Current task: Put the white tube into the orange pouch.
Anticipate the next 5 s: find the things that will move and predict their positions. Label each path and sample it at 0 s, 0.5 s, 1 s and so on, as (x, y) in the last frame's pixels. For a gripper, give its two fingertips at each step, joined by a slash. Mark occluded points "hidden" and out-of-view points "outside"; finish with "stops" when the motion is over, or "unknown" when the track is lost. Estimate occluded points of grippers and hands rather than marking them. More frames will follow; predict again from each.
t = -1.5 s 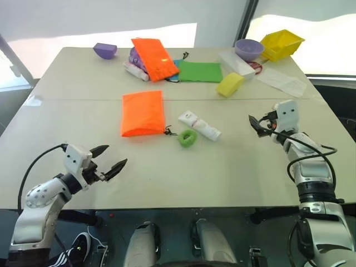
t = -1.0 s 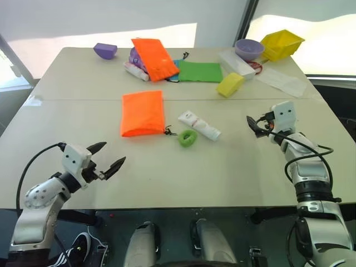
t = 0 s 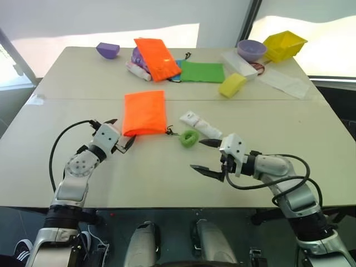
white tube: (200, 126) (200, 126) (200, 126) (200, 126) (200, 125) (197, 121) (166, 147) (156, 134) (147, 125) hidden hidden
green ring: (188, 138) (188, 138) (188, 138) (188, 138) (188, 138) (188, 138) (188, 138) hidden hidden (185, 132) (185, 131)
left gripper: (117, 119)/(136, 135) (125, 125)/(137, 134) (133, 131)/(137, 134) (134, 133)/(137, 134) (133, 133)/(136, 135) (135, 133)/(137, 134) (136, 129)/(139, 130) (138, 131)/(141, 132) (145, 132)/(147, 133) (149, 131)/(151, 133) (149, 132)/(151, 134)
right gripper: (190, 165)/(199, 141) (195, 151)/(207, 130) (201, 137)/(216, 120) (208, 135)/(222, 122) (210, 139)/(220, 129) (207, 136)/(217, 127) (180, 162)/(189, 151) (166, 148)/(175, 138) (158, 137)/(165, 129) (145, 133)/(151, 125) (141, 135)/(147, 125)

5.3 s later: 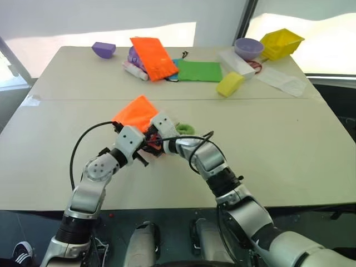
green ring: (185, 131) (183, 131) (182, 131) (181, 131) (184, 132) (188, 133) (190, 132) (190, 129) (189, 128) (189, 127) (191, 125)
left gripper: (149, 133)/(151, 135) (142, 140)/(144, 142) (139, 141)/(141, 143) (140, 142)/(143, 144) (141, 138)/(146, 144) (142, 131)/(151, 143) (157, 123)/(165, 138) (170, 124)/(174, 137) (174, 128)/(176, 140) (175, 130)/(177, 139) (175, 132)/(176, 139)
right gripper: (139, 145)/(147, 128) (167, 143)/(178, 126) (173, 139)/(184, 124) (173, 137)/(183, 127) (178, 137)/(186, 130) (185, 138)/(191, 132) (189, 137)/(194, 131) (189, 134)/(194, 129) (188, 133)/(193, 128) (189, 133)/(193, 128) (190, 130)/(195, 125)

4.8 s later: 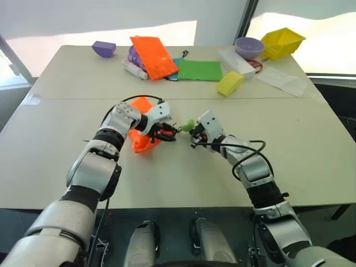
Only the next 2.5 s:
green ring: (190, 126) (193, 123) (197, 119) (203, 115) (215, 109) (221, 106)
left gripper: (176, 131)/(176, 139) (175, 133)/(175, 139) (174, 134)/(175, 138) (171, 136)/(172, 139) (165, 138)/(166, 141) (163, 139)/(164, 142)
right gripper: (189, 132)/(194, 127) (193, 128)/(197, 123) (196, 125)/(200, 120) (202, 120)/(207, 114) (213, 112)/(218, 107) (218, 109)/(222, 103)

